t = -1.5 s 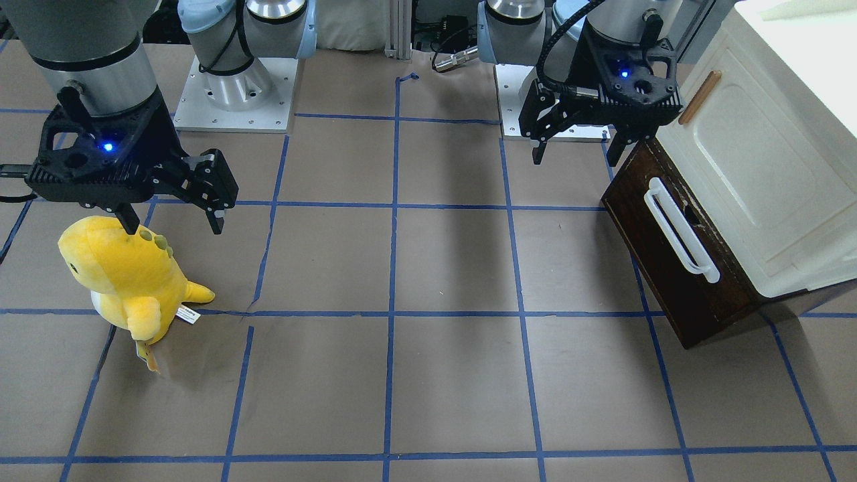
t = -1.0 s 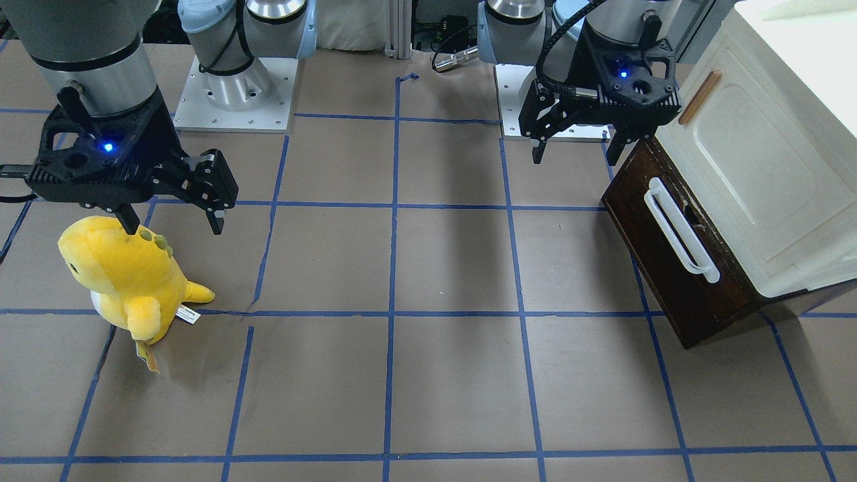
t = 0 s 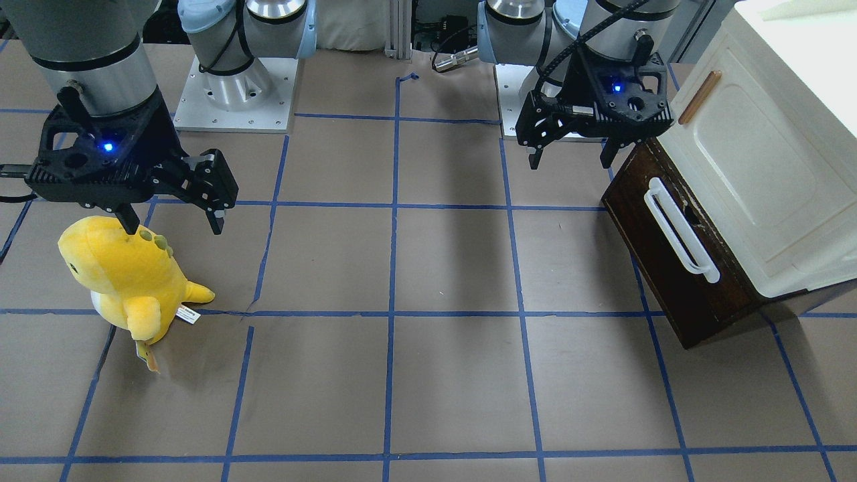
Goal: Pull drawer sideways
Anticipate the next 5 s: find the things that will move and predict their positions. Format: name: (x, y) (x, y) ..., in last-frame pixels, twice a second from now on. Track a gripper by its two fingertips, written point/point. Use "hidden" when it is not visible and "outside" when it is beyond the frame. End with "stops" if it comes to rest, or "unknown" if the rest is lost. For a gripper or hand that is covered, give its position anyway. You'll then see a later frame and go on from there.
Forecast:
robot's left gripper: (600, 164)/(534, 166) (598, 170)/(535, 174) (598, 182)/(543, 200) (629, 184)/(579, 206) (651, 194)/(609, 211) (658, 210)/(621, 224) (676, 214)/(642, 230) (684, 214)/(657, 227) (685, 215)/(665, 225) stops

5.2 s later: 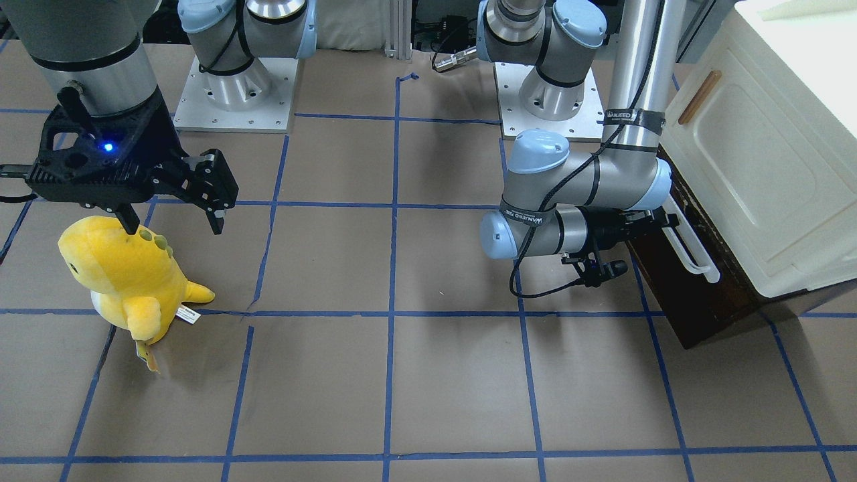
dark brown drawer with white handle: (734, 226) (731, 227) (728, 228) (726, 228) (720, 229) (715, 231) (710, 232) (704, 234) (699, 235) (695, 236) (690, 237)
robot's left gripper: (679, 218)/(670, 223) (677, 218)/(669, 222) (675, 218)/(666, 222) (673, 219)/(665, 222) (667, 220)/(659, 224) (662, 222)/(654, 226) (653, 223)/(645, 226) (646, 224)/(639, 227) (645, 225)/(638, 229) (641, 226)/(634, 230) (634, 227)/(627, 230)

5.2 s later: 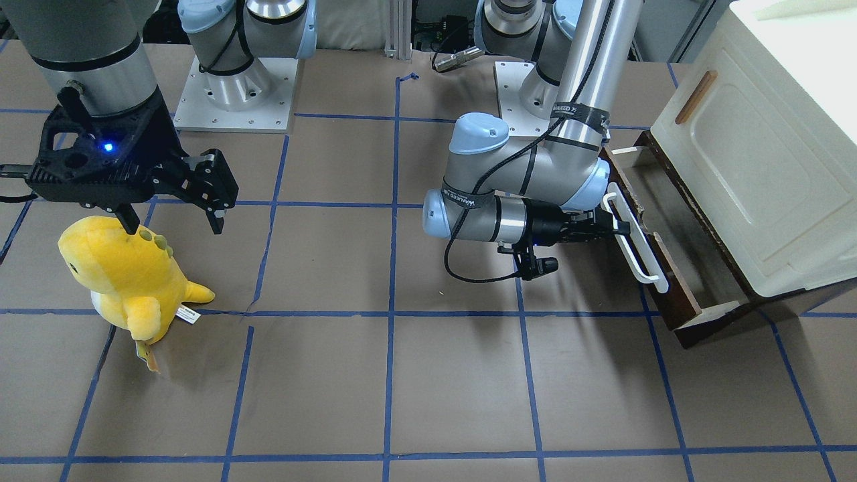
robot's left gripper: (632, 227)/(625, 231) (631, 229)/(624, 232) (632, 230)/(625, 234) (626, 230)/(619, 233) (618, 234)/(612, 236) (617, 235)/(610, 238) (619, 232)/(605, 238) (612, 212)/(578, 230) (604, 197)/(555, 218) (616, 188)/(559, 211) (624, 179)/(565, 202)

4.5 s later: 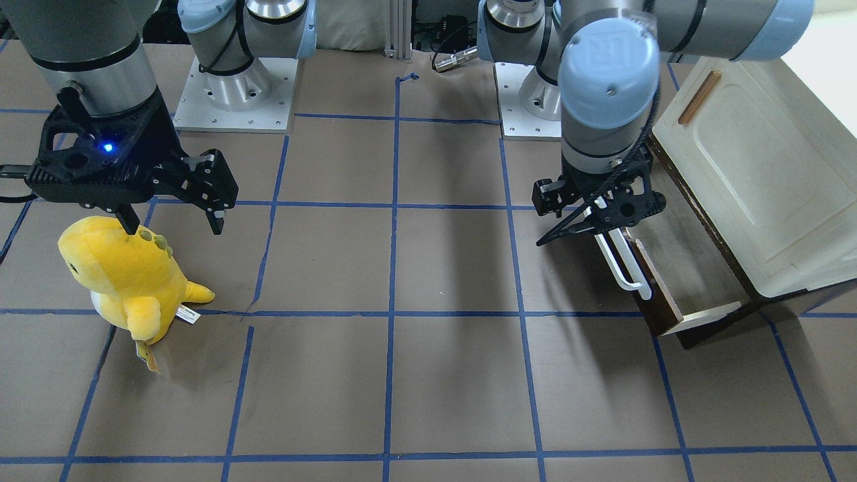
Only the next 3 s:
robot's left gripper: (617, 188)/(560, 211) (624, 178)/(564, 201) (604, 164)/(543, 179) (604, 161)/(541, 172) stops

